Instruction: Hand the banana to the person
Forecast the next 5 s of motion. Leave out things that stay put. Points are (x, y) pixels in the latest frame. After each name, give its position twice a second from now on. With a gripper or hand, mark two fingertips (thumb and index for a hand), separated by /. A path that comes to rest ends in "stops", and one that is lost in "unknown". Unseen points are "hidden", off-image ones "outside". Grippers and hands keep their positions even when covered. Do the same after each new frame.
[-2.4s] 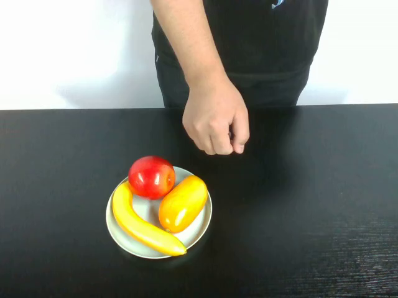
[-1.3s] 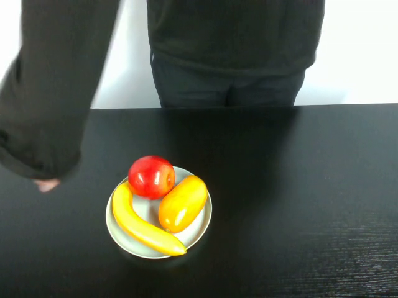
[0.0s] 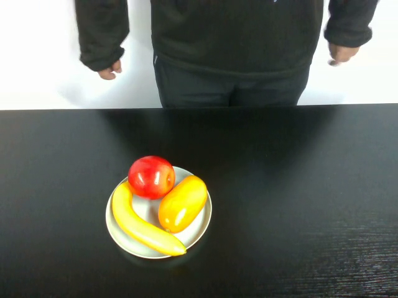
yellow banana: (141, 224) (141, 224) (141, 224) (141, 224) (141, 224) (145, 221) (147, 218) (146, 219) (143, 220) (132, 212) (117, 200)
red apple: (152, 178) (152, 178) (152, 178) (152, 178) (152, 178) (153, 176) (154, 175) (154, 175) (166, 177) (175, 180) (175, 183)
yellow-orange mango: (183, 204) (183, 204) (183, 204) (183, 204) (183, 204) (186, 202) (190, 202) (191, 202) (192, 209) (191, 216) (187, 220)
hand on the left: (119, 70)/(112, 78) (143, 81)/(133, 87) (159, 92)/(152, 98) (155, 96)/(149, 103) (156, 93)/(143, 105) (150, 90)/(136, 104) (147, 90)/(138, 98) (149, 90)/(144, 94) (145, 90)/(140, 93) (145, 93)/(146, 96) (152, 98)/(163, 102)
hand on the right: (333, 57)/(330, 63) (321, 63)/(321, 73) (315, 67)/(316, 76) (320, 78)/(321, 86) (318, 73)/(318, 81) (316, 70)/(316, 78) (315, 72)/(315, 80) (314, 70)/(314, 78) (314, 69)/(313, 77) stops
robot's left gripper: outside outside (55, 261)/(55, 261) (129, 243)/(130, 243) (127, 242)/(157, 240) (124, 235)/(153, 228) (129, 225)/(158, 218) (126, 228)/(154, 219) (127, 230)/(154, 222) (127, 228)/(143, 224) (111, 204)/(129, 201)

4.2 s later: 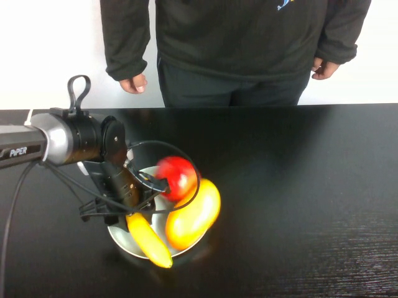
yellow banana: (141, 219) (126, 207) (114, 189) (128, 146) (193, 106) (216, 108) (220, 112) (220, 114) stops
yellow-orange mango: (193, 214) (189, 218) (186, 221) stops
hand on the left: (141, 90)/(136, 92) (148, 95)/(153, 98) (155, 105)/(178, 117) (161, 126)/(218, 172) (158, 113)/(208, 162) (160, 110)/(207, 147) (169, 108)/(208, 140) (176, 114)/(208, 130) (182, 119)/(209, 120) (183, 120)/(207, 113) (181, 119)/(206, 112)
hand on the right: (314, 70)/(313, 78) (315, 68)/(315, 77) (321, 63)/(322, 72) (339, 49)/(341, 56) (335, 49)/(336, 57) (334, 50)/(336, 57) (332, 50)/(336, 57) (333, 49)/(336, 58) (333, 49)/(337, 58) (332, 49)/(335, 58) (330, 50)/(333, 58)
robot's left gripper: (132, 227)/(149, 222) (123, 220)/(139, 217) (96, 195)/(115, 195) (119, 120)/(135, 133) (200, 99)/(206, 115) (219, 96)/(225, 113) (218, 90)/(229, 124) (224, 85)/(234, 124) (137, 111)/(139, 114) (63, 190)/(63, 191) (47, 196)/(47, 196)

